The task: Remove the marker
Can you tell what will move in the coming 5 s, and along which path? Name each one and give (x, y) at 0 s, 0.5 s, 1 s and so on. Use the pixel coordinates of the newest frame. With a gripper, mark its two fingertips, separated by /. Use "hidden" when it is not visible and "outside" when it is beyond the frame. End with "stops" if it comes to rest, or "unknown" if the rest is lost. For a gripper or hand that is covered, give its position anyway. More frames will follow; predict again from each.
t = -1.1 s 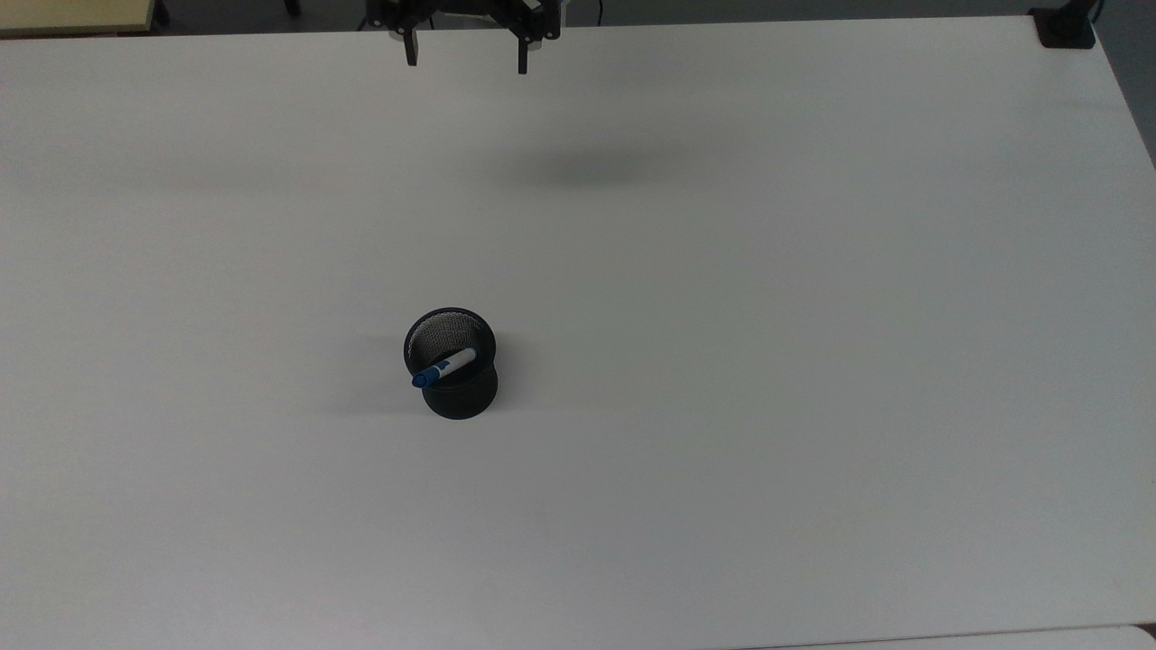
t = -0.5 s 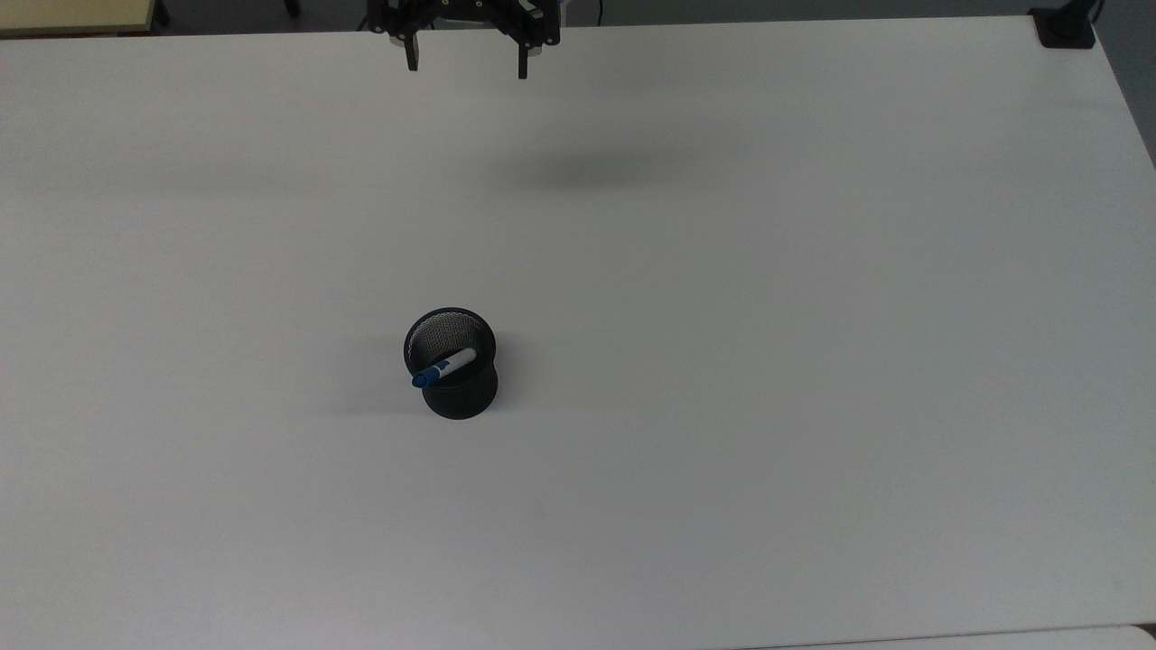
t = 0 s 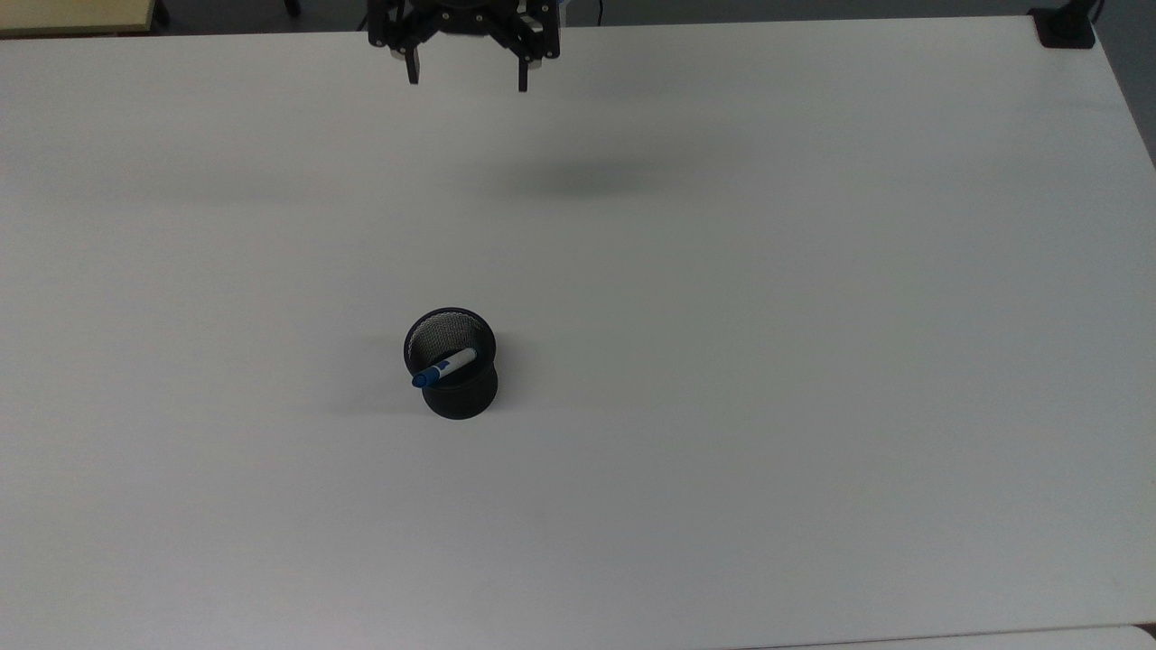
blue and white marker: (446, 367) (446, 367) (446, 367) (446, 367) (443, 365) (429, 370) (408, 334) (476, 283) (546, 290) (585, 325) (587, 336)
gripper: (421, 78)/(519, 85) (394, 176)/(489, 186) (383, 288)/(473, 307) (377, 354)/(448, 372) (401, 383)/(433, 391) (406, 386)/(423, 391) (374, 357)/(393, 361) (432, 311)/(451, 315) (554, 336)/(572, 339) (574, 355)/(594, 359) (559, 341)/(635, 356)

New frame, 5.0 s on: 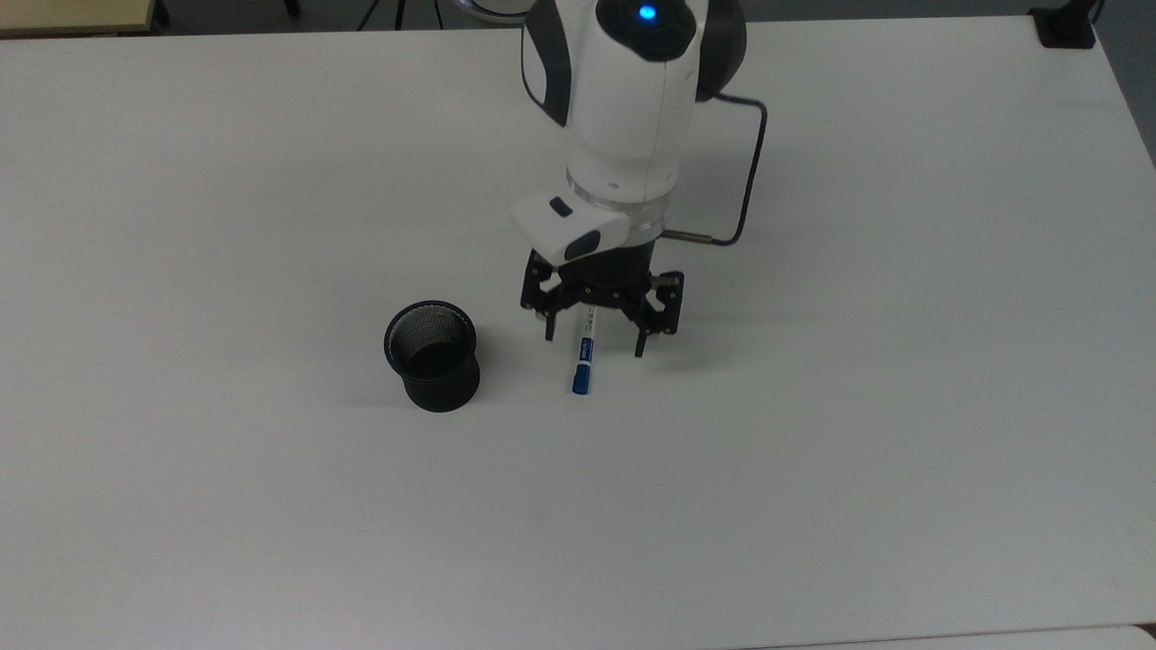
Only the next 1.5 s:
gripper: (558, 341)/(635, 355) (510, 193)/(602, 210) (455, 88)/(552, 94) (444, 49)/(540, 51)

